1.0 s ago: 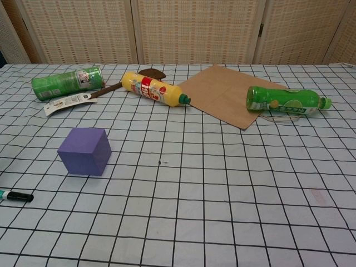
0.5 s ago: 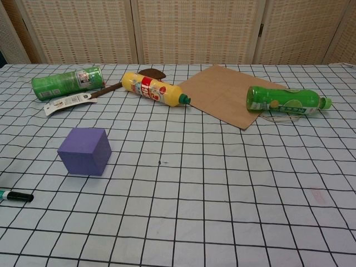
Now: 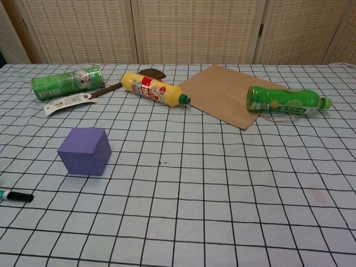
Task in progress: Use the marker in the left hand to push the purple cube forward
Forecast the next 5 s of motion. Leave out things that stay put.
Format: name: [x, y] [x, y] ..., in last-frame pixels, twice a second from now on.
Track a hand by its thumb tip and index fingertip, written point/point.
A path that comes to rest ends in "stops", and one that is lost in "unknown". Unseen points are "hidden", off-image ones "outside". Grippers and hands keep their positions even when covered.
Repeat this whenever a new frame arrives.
purple cube: [85, 151] [85, 151] [85, 151] [85, 151] [85, 151] [90, 152] [119, 153] [152, 156] [182, 154] [203, 148] [218, 140]
green marker with black cap: [1, 195] [1, 195] [1, 194] [1, 153] [13, 146] [33, 147] [69, 146] [102, 152] [132, 154] [156, 148] [174, 143]
left robot hand: outside outside outside outside [0, 152]/[3, 142] [20, 151]/[27, 142] [60, 150]/[66, 141] [92, 154]/[99, 145] [120, 155]/[127, 146] [143, 149]/[149, 141] [161, 144]/[166, 136]

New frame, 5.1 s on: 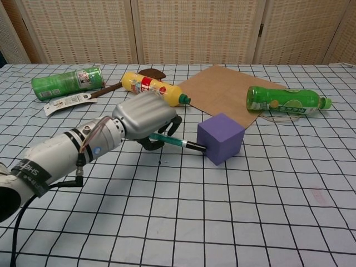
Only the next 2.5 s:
purple cube: [220, 139] [228, 137] stops
green marker with black cap: [177, 142] [169, 132] [76, 140] [43, 149] [45, 153] [45, 153]
left robot hand: [164, 143]/[169, 135] [157, 133]/[162, 126] [65, 144]/[70, 135] [31, 152]/[44, 136] [29, 154]/[54, 127] outside

